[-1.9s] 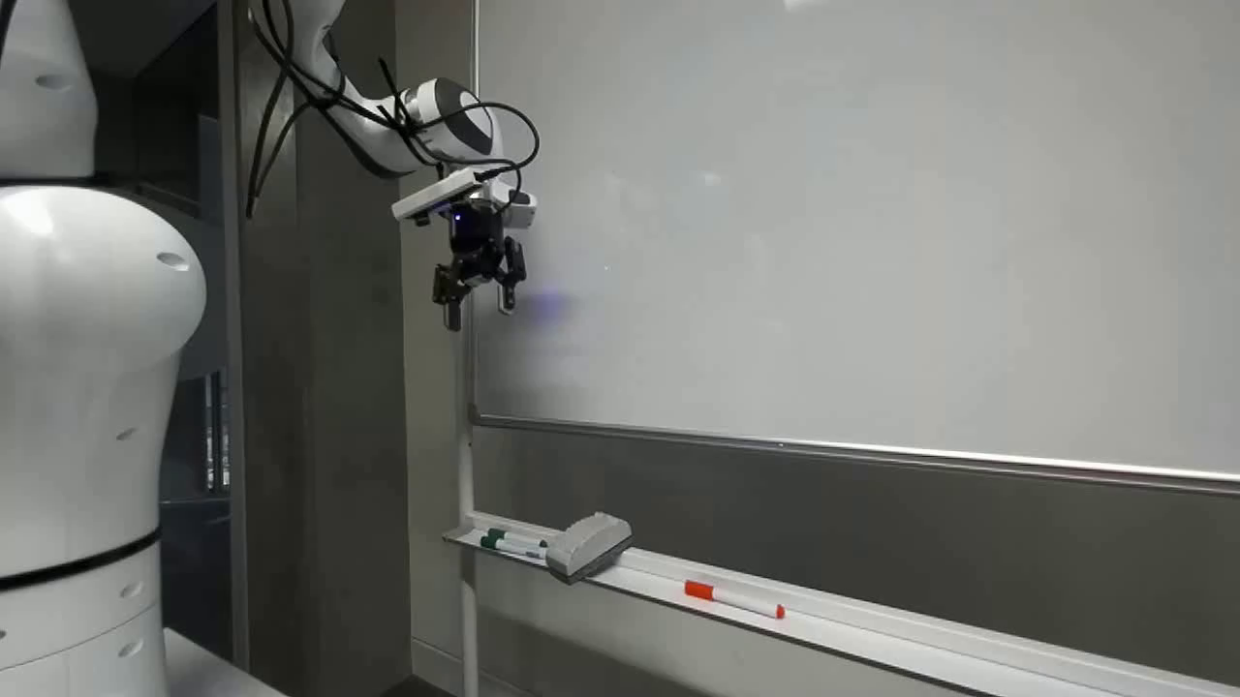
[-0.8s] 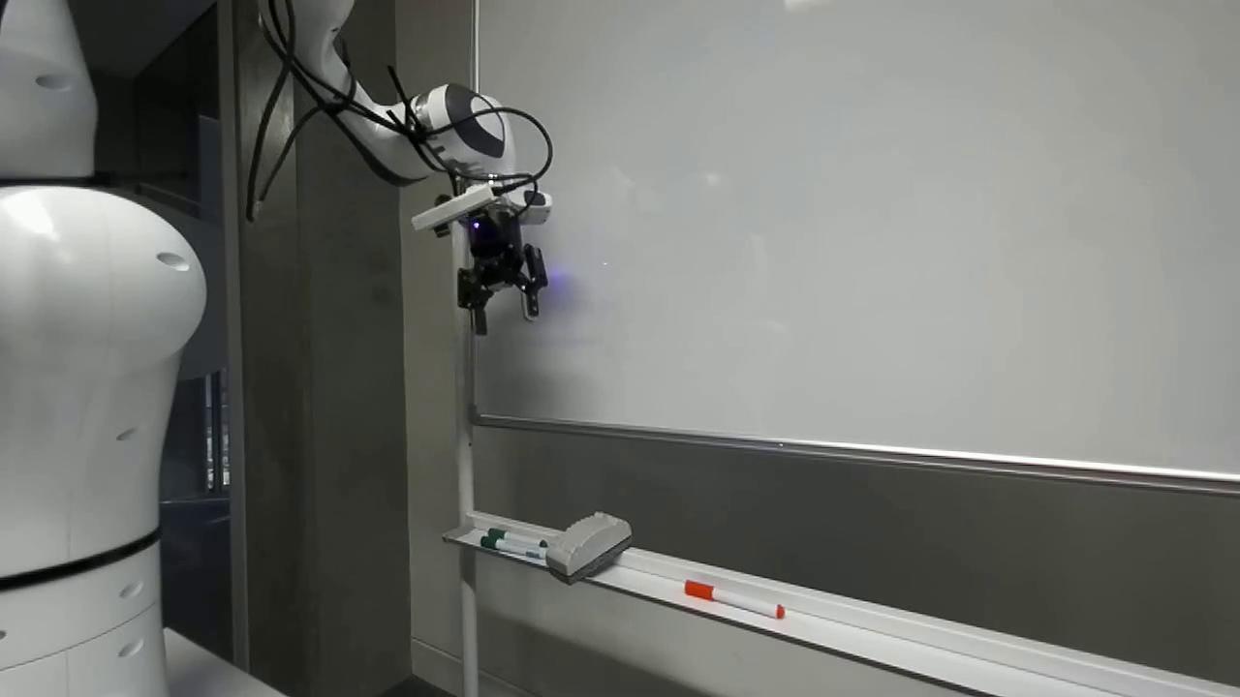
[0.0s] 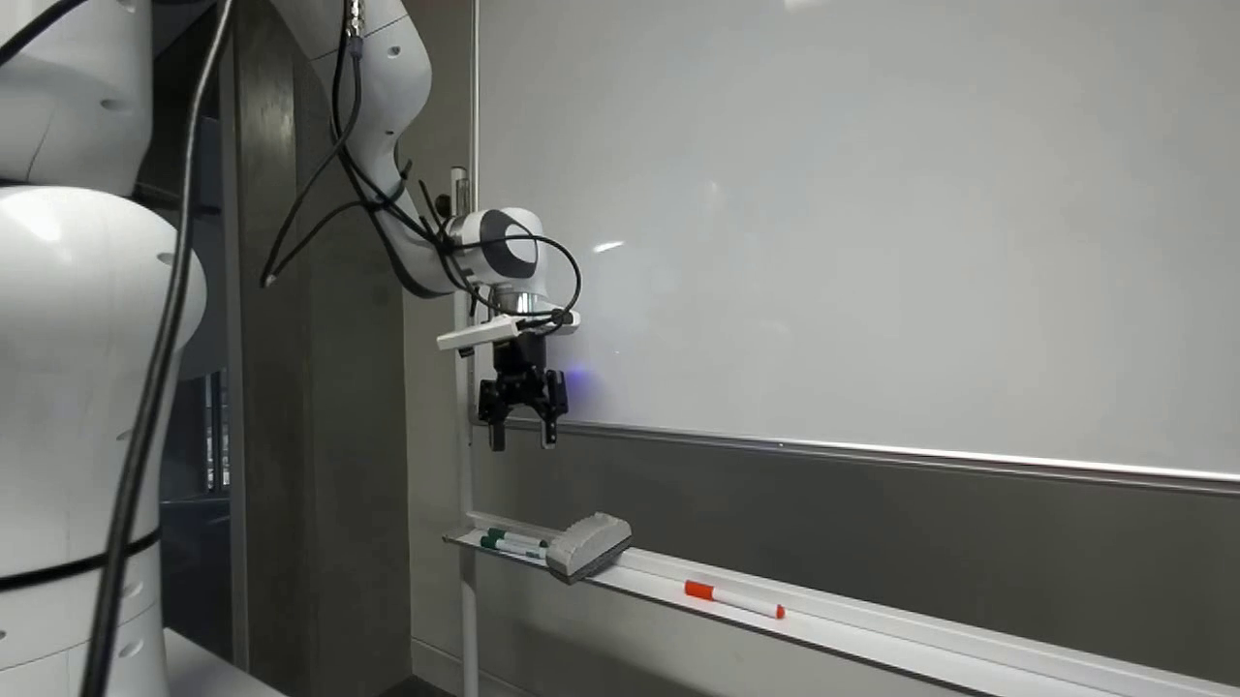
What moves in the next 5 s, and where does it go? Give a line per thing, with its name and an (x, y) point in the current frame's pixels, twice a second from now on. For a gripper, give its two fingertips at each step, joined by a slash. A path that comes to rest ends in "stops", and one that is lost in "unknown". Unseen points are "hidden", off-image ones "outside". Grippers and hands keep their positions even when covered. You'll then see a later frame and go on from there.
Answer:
gripper: (548, 449)/(501, 452) (549, 444)/(502, 447) (544, 498)/(496, 495) (553, 539)/(504, 532) (565, 536)/(522, 525) (581, 546)/(539, 534) (583, 546)/(544, 534) (581, 546)/(545, 533) (586, 547)/(549, 537) (576, 568)/(539, 558) (577, 587)/(540, 577)

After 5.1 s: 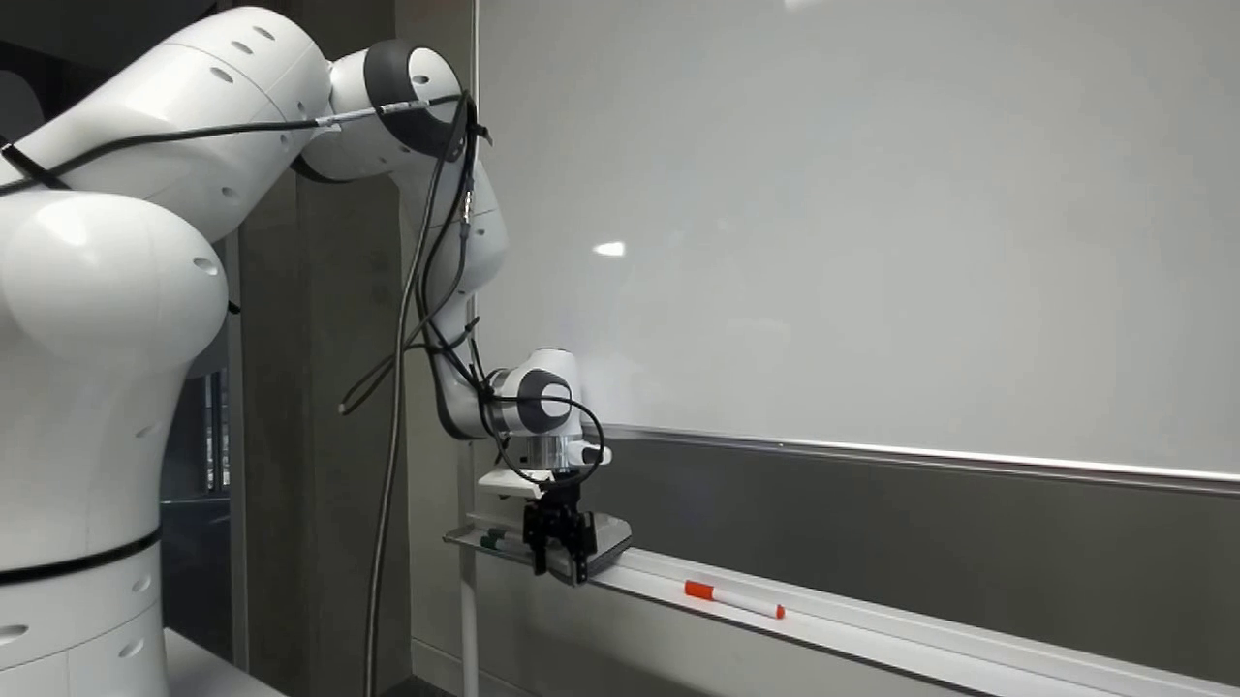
grey whiteboard eraser: (589, 548) (589, 548) (589, 548) (587, 550) (585, 552) (579, 536) (569, 498) (557, 466) (571, 470) (604, 487) (610, 495)
gripper: (578, 586)/(541, 575) (585, 575)/(548, 563) (598, 568)/(560, 558) (590, 559)/(560, 555) (587, 561)/(561, 557) (574, 560)/(547, 559) (570, 509)/(541, 514) (558, 470)/(528, 478) (569, 473)/(539, 481) (599, 491)/(570, 496) (608, 500)/(579, 501)

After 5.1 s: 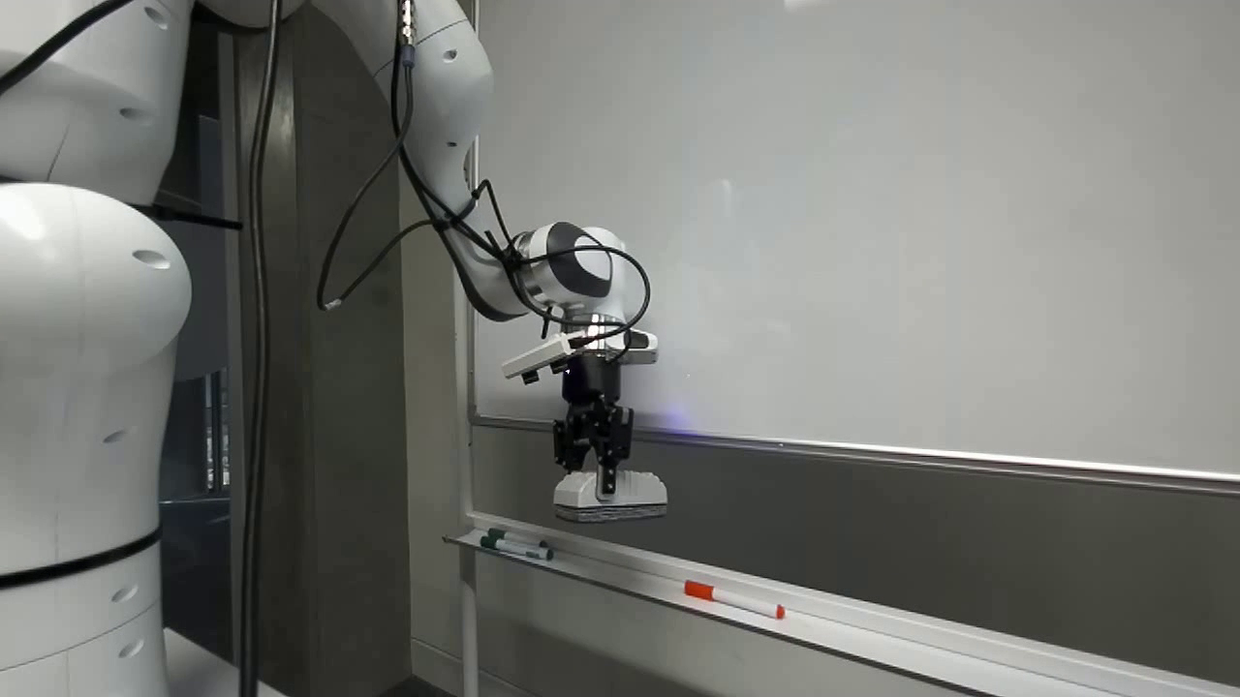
grey whiteboard eraser: (610, 496) (596, 513) (598, 530) (605, 542) (607, 542) (610, 542) (602, 544) (593, 545) stops
gripper: (606, 502)/(577, 503) (593, 519)/(561, 520) (604, 536)/(572, 537) (612, 551)/(581, 551) (616, 553)/(588, 553) (612, 551)/(585, 549) (603, 553)/(574, 551) (596, 556)/(566, 553) (596, 556)/(566, 553) (600, 549)/(570, 548) (599, 542)/(569, 541)

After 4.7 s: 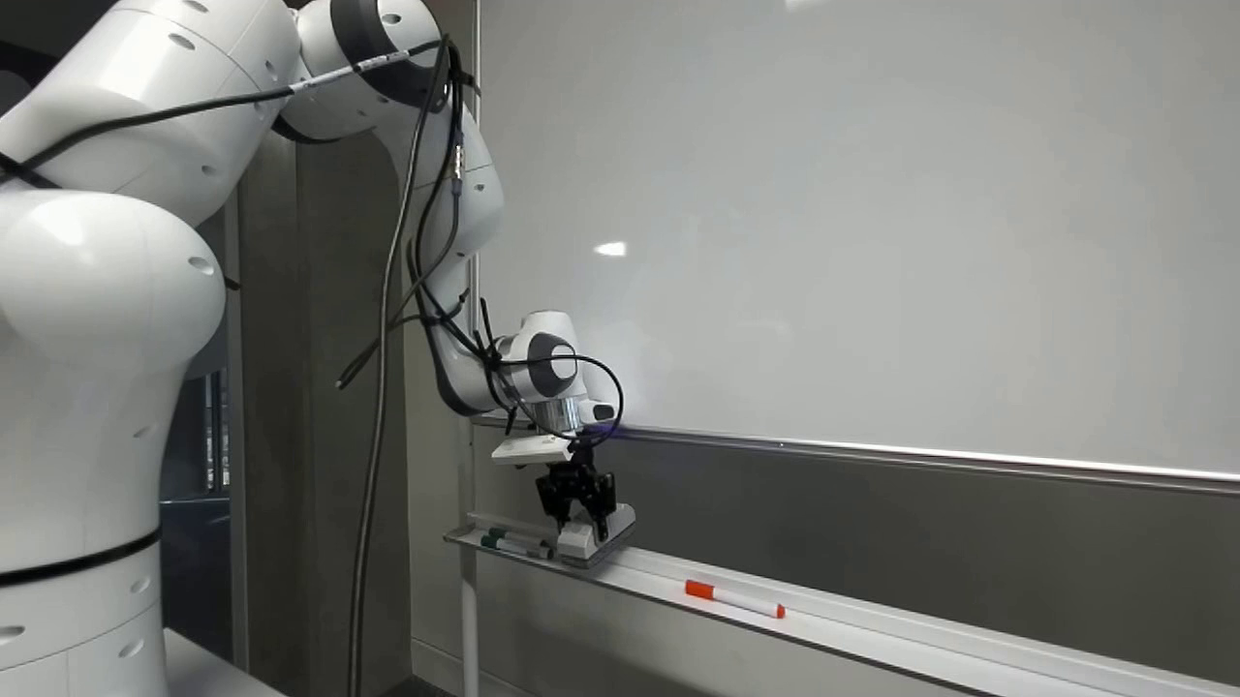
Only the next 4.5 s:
gripper: (600, 544)/(570, 543) (599, 543)/(569, 541) (596, 557)/(566, 555) (598, 556)/(563, 554) (599, 556)/(563, 554) (598, 556)/(553, 554) (580, 551)/(533, 552) (557, 496)/(510, 502) (534, 448)/(487, 456) (534, 452)/(485, 457)

